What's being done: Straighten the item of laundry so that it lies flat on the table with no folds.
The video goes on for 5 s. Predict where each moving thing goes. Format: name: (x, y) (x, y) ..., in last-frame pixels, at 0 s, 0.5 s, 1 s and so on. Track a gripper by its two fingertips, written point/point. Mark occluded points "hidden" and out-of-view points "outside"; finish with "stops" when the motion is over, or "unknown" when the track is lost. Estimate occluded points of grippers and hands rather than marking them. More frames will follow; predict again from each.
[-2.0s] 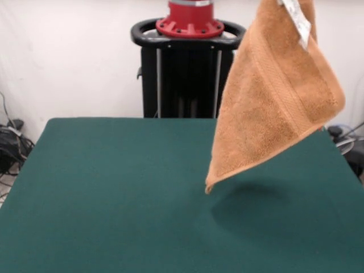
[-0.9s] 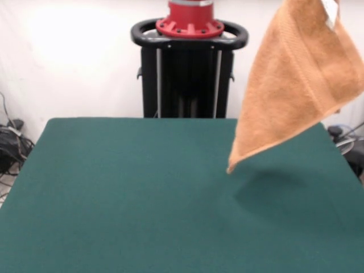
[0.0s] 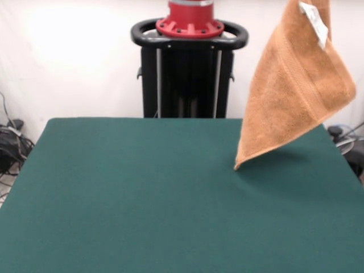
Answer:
orange towel: (297, 76) (298, 77) (312, 73) (321, 70) (318, 68) (331, 63) (343, 54) (340, 53) (328, 63) (328, 67) (333, 64)

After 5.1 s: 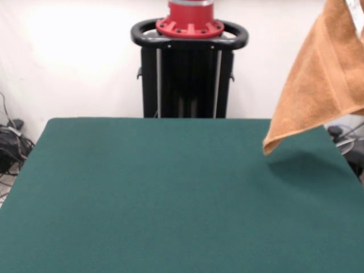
orange towel: (334, 64) (334, 48) (351, 60) (360, 88) (356, 107) (328, 106) (257, 102) (196, 116) (175, 140) (159, 151) (130, 160)
black two-finger gripper: outside outside outside outside outside (320, 20)/(331, 22) (253, 13)/(263, 15) (193, 24)/(202, 24) (173, 56)/(183, 55) (153, 73)/(163, 73) (100, 86)/(112, 87)

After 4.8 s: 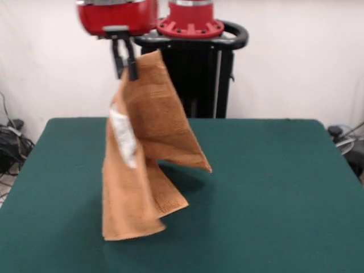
orange towel: (144, 154) (108, 171) (78, 192) (73, 201) (80, 199) (87, 199) (89, 205) (89, 209) stops
black two-finger gripper: (122, 78)/(133, 80) (67, 96)/(80, 97) (28, 123)/(40, 125) (13, 144)/(23, 145) (24, 139)/(34, 140) (37, 136)/(48, 136) (38, 132)/(60, 131) (44, 132)/(73, 131) (67, 146)/(99, 143) (91, 172)/(123, 168) (90, 194)/(123, 190)

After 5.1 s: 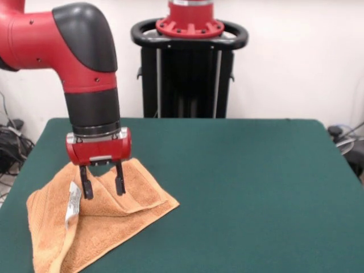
black two-finger gripper: (89, 198)/(121, 195) (84, 201)/(116, 197) (75, 200)/(106, 197) (80, 202)/(110, 200) (102, 192)/(130, 190) (111, 193)/(138, 190) (114, 194)/(142, 191) (117, 195)/(145, 192) (133, 198)/(162, 195) (136, 198)/(165, 196) (135, 203)/(163, 201)

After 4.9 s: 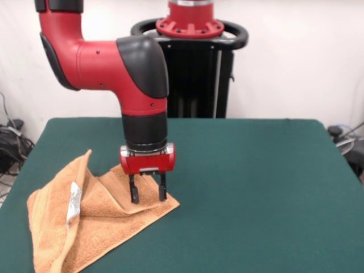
black two-finger gripper: (135, 203)/(163, 201) (135, 205)/(163, 202) (136, 200)/(164, 198) (136, 190)/(165, 189) (137, 190)/(166, 189) (143, 192)/(171, 190) (147, 193)/(173, 191) (147, 193)/(173, 191) (139, 195)/(166, 193) (135, 195)/(162, 193) (136, 195)/(159, 194)

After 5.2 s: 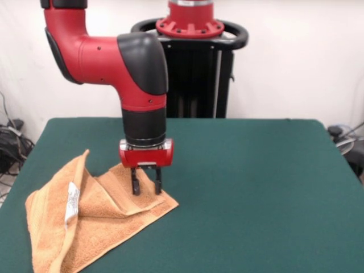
black two-finger gripper: (136, 195)/(158, 194) (137, 196)/(147, 196) (129, 196)/(154, 196) (127, 197)/(155, 197) (135, 202)/(163, 201) (143, 212)/(171, 212) (141, 213)/(169, 213) (135, 208)/(163, 208) (128, 199)/(156, 199) stops

